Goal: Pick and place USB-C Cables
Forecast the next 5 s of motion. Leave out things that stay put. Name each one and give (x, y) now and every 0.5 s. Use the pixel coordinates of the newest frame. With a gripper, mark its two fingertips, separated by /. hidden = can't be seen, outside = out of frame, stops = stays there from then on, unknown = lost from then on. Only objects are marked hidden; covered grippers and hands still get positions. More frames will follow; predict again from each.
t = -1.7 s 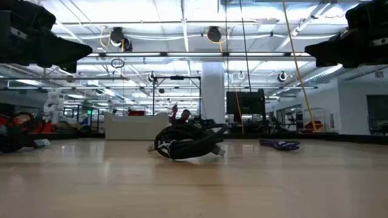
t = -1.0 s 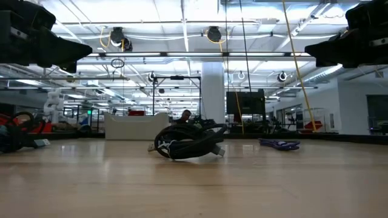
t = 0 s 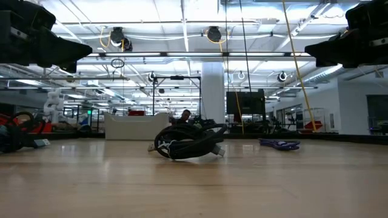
robot's left gripper: (90, 52)/(88, 51) (90, 52)/(88, 51) (90, 52)/(88, 51) (90, 52)/(88, 51) (91, 47)/(89, 46) (83, 6)/(83, 6) outside outside outside outside outside
robot's right gripper: (308, 61)/(308, 61) (308, 61)/(308, 61) (308, 61)/(308, 61) (308, 61)/(308, 61) (308, 61)/(308, 61) (308, 61)/(308, 61) (308, 59)/(308, 59) (309, 14)/(309, 14) outside outside outside

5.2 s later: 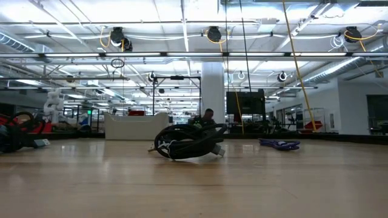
thin black bundled USB cable: (19, 133) (19, 133) (19, 133) (19, 133) (19, 133) (19, 133) (23, 135) (48, 111) (113, 54) (175, 31) (201, 40)
robot's left gripper: outside (69, 21)/(58, 12) (51, 28)/(38, 20) (53, 32)/(39, 25) (46, 77)/(33, 74) (33, 109)/(20, 108) (31, 126)/(19, 126) (53, 102)/(52, 102) (124, 35)/(123, 35) (172, 11)/(172, 11) (195, 27)/(195, 27)
robot's right gripper: outside outside outside outside outside outside outside outside (229, 2)/(229, 2) (202, 13)/(202, 13) (211, 29)/(212, 35)

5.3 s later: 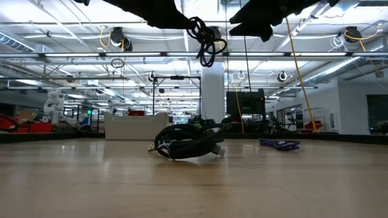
thin black bundled USB cable: (206, 41) (206, 35) (221, 33) (232, 33) (233, 42) (233, 51) (234, 52) (235, 52) (233, 49) (221, 32) (209, 14)
robot's left gripper: (196, 25)/(196, 25) (199, 17)/(199, 17) (199, 12)/(201, 12) outside outside outside (232, 19)/(233, 30) (227, 26)/(226, 34) (225, 33)/(225, 34) (223, 33)/(223, 33) outside
robot's right gripper: (229, 24)/(229, 35) (213, 34)/(214, 47) (216, 38)/(216, 39) (244, 40)/(244, 41) (243, 54)/(243, 54) (243, 59)/(243, 59) (243, 59)/(243, 59) (243, 59)/(243, 59) (243, 57)/(242, 58) (250, 35)/(246, 42) (265, 22)/(262, 29)

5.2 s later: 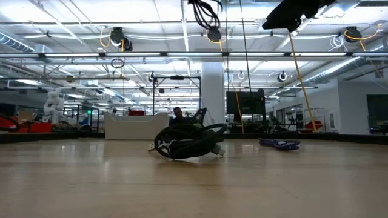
thin black bundled USB cable: (204, 7) (182, 3) (163, 3) (153, 15) (145, 34) (139, 60) (135, 95) hidden hidden hidden hidden
robot's left gripper: outside outside outside outside (132, 10)/(132, 10) (136, 50)/(137, 50) (134, 84)/(135, 84) (137, 101)/(138, 101) (141, 102)/(142, 102) (142, 109)/(143, 109) (143, 100)/(144, 101)

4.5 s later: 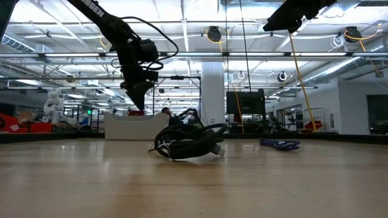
robot's left gripper: (142, 109)/(143, 109) (143, 100)/(144, 101) (146, 38)/(146, 38) (115, 4)/(115, 3) outside outside stops
robot's right gripper: (267, 22)/(264, 29) (268, 23)/(264, 30) (269, 25)/(267, 33) (269, 24)/(266, 32) (269, 22)/(265, 30) (273, 17)/(271, 20) outside (287, 14)/(287, 14) (265, 13)/(265, 13) (268, 38)/(268, 38) (276, 63)/(276, 63)

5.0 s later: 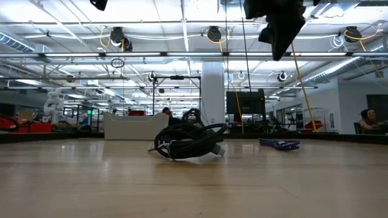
purple bundled cable: (279, 144) (279, 144) (279, 144) (279, 144) (279, 144) (279, 144) (279, 144) (281, 144) (286, 143) (289, 138) (279, 101)
robot's left gripper: outside outside outside outside outside outside outside (143, 1)/outside stops
robot's right gripper: (276, 63)/(276, 63) (276, 72)/(276, 72) (264, 73)/(264, 73) (259, 93)/(259, 93) (258, 95)/(259, 95) (259, 105)/(266, 104) (258, 135)/(273, 136) (267, 150)/(281, 151) (274, 151)/(279, 151) (275, 149)/(276, 149) (265, 106)/(265, 106)

